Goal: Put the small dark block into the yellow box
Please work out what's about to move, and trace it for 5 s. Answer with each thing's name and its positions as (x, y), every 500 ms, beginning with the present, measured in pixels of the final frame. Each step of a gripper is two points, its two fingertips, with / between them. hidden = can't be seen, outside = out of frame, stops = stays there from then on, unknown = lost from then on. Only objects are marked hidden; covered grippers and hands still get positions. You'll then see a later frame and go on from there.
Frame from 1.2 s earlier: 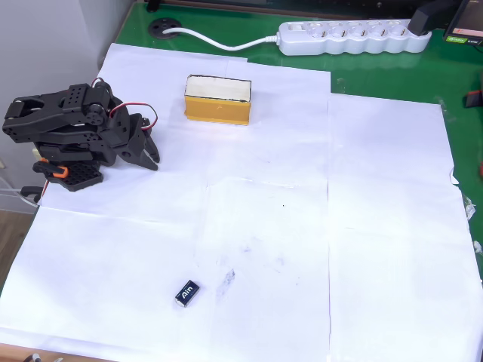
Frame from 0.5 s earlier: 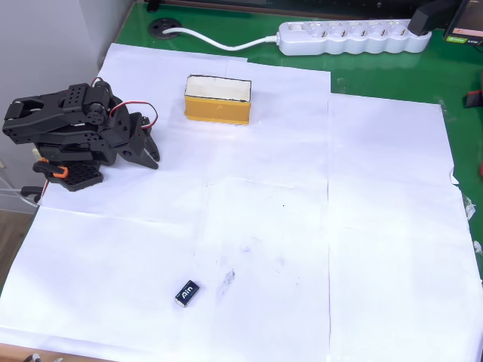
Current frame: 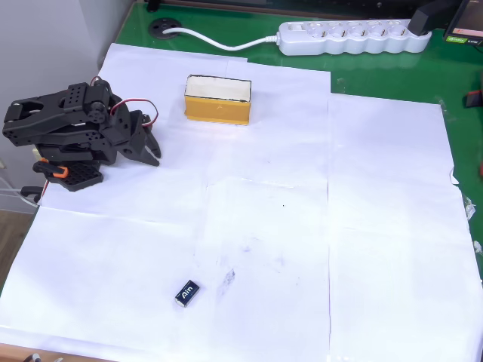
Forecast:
small dark block: (187, 293) (187, 293) (187, 293) (187, 293) (187, 293) (187, 293) (187, 293) (188, 294) (189, 296) (183, 292) (193, 209)
black robot gripper: (158, 164)/(160, 157) (168, 161)/(183, 147) (160, 213)/(196, 210) (163, 253)/(198, 267) (165, 271)/(198, 289) (168, 290)/(198, 311) (178, 289)/(209, 307) (182, 289)/(208, 304) (184, 292)/(201, 304) (178, 288)/(191, 299) (187, 212)/(202, 212)

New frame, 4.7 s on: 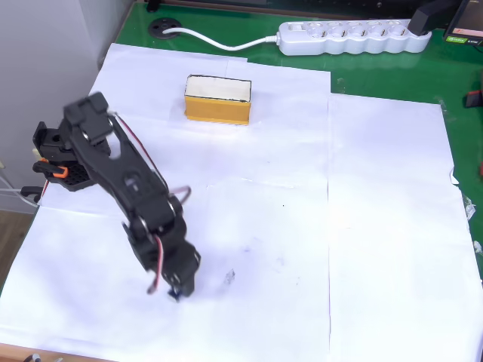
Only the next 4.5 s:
small dark block: (179, 289) (203, 156) (216, 111) (219, 83) (216, 81) hidden hidden hidden hidden hidden
black robot gripper: (174, 285)/(187, 295) (196, 164)/(212, 156) (214, 118)/(219, 108) (221, 91)/(219, 78) (218, 88)/(217, 75) (222, 87)/(220, 71) (226, 86)/(222, 67) (232, 82)/(225, 64) (169, 134)/(171, 126) (150, 173)/(152, 165)

